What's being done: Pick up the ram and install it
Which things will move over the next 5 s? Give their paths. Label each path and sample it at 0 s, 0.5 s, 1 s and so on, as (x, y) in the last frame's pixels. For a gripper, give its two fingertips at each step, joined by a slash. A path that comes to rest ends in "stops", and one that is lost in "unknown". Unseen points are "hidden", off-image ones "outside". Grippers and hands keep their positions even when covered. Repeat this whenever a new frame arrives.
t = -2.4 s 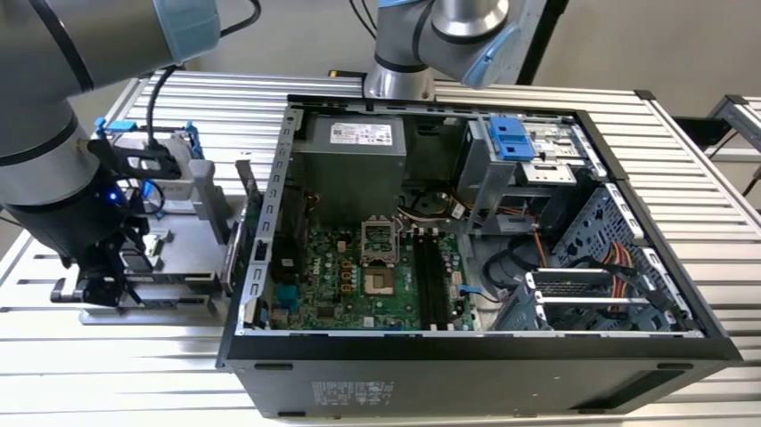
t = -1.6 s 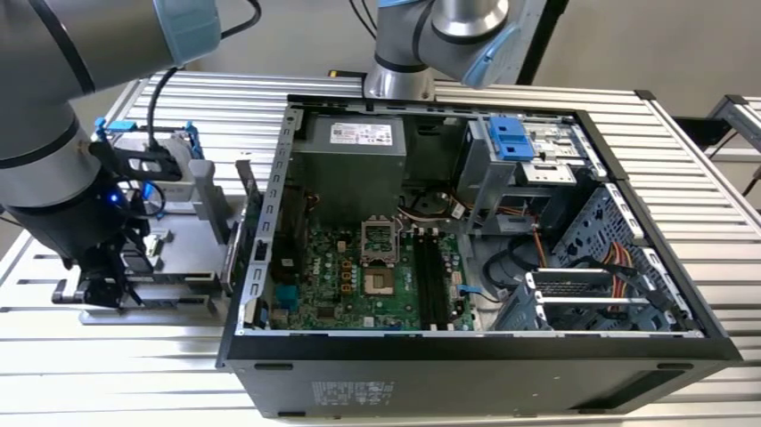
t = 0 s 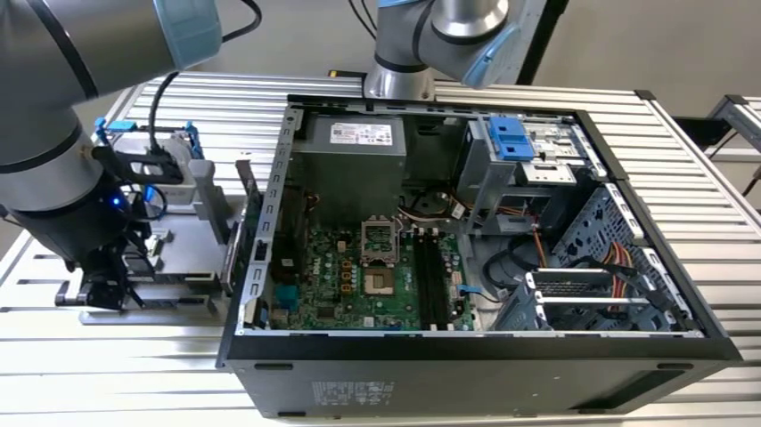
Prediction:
gripper: (147, 252)/(120, 319) (147, 253)/(121, 319) (148, 254)/(122, 320) (150, 256)/(124, 322) (153, 258)/(127, 324) (155, 259)/(128, 325) (156, 261)/(129, 326) (157, 263)/(130, 328) stops

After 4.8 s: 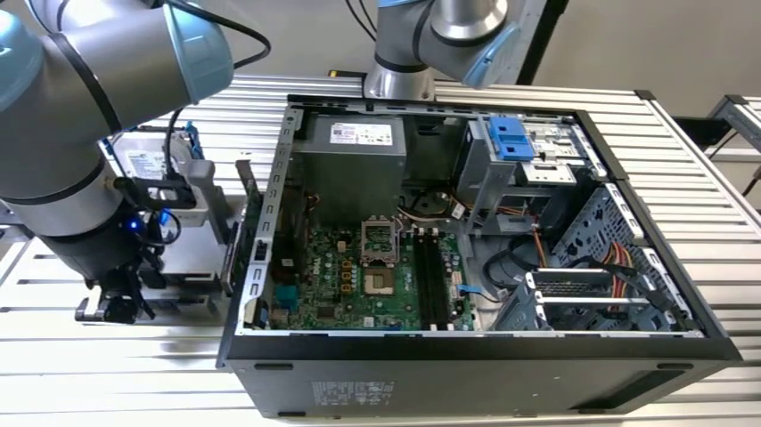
gripper: (159, 267)/(133, 332) (159, 267)/(133, 332) (159, 267)/(133, 332) (158, 273)/(136, 327) (151, 303)/(151, 303) stops

